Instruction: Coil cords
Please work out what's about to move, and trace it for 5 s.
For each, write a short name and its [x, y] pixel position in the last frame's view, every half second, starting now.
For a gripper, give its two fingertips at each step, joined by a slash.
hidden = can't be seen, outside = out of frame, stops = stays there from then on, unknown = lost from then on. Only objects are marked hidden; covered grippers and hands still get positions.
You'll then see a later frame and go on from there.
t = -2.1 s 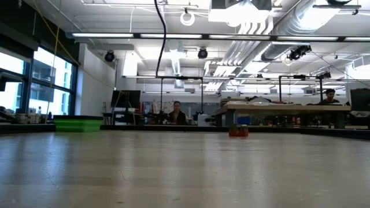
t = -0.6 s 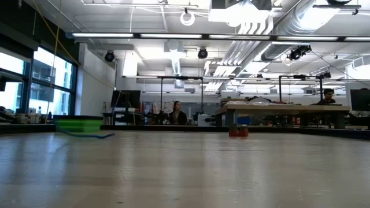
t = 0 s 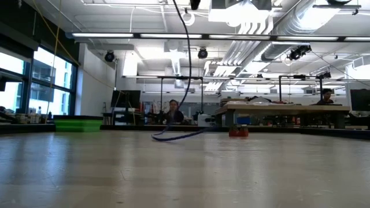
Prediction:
blue cord: [180, 104] [182, 106] [165, 97] [164, 101] [164, 102] [153, 90] [145, 87] [137, 85] [130, 84] [126, 82] [129, 78]
robot's right gripper: outside outside outside/[166, 8] outside/[161, 6] [159, 3]/[159, 6] outside outside outside outside outside outside

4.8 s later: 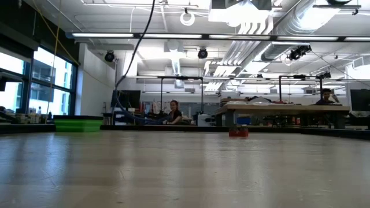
blue cord: [123, 77] [137, 79] [142, 78] [152, 76] [161, 69] [158, 61] [182, 64] [179, 65] [169, 66] [163, 60] [165, 56]

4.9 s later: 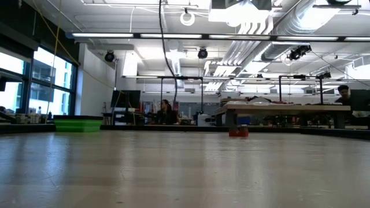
blue cord: [165, 57] [164, 56] [163, 57] [160, 54] [140, 51] [143, 49] [145, 49] [146, 50] [145, 53] [146, 57] [137, 65]

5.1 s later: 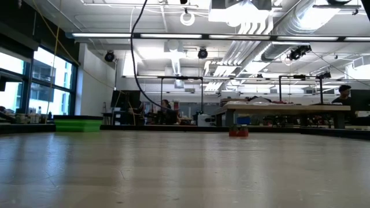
blue cord: [135, 67] [137, 57] [138, 52] [142, 49] [149, 48] [145, 53] [146, 51] [148, 50] [149, 50] [145, 47] [136, 47]

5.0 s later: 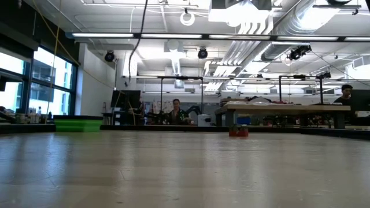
blue cord: [136, 47] [108, 28] [113, 24] [135, 29] [163, 38] [162, 48] [159, 55] [148, 50] [155, 65] [152, 64] [136, 53]
robot's right gripper: outside outside outside outside outside outside outside outside outside/[159, 2] outside/[159, 2] [159, 1]/[159, 2]

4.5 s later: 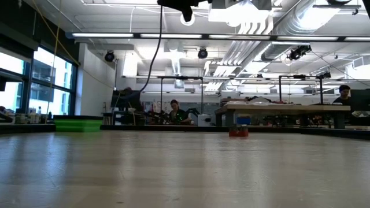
blue cord: [152, 64] [136, 53] [120, 42] [106, 33] [96, 31] [108, 33] [125, 41] [140, 46] [145, 38] [174, 28] [172, 30]
robot's right gripper: outside/[159, 2] [159, 1]/[159, 2] outside outside outside outside outside outside outside outside outside

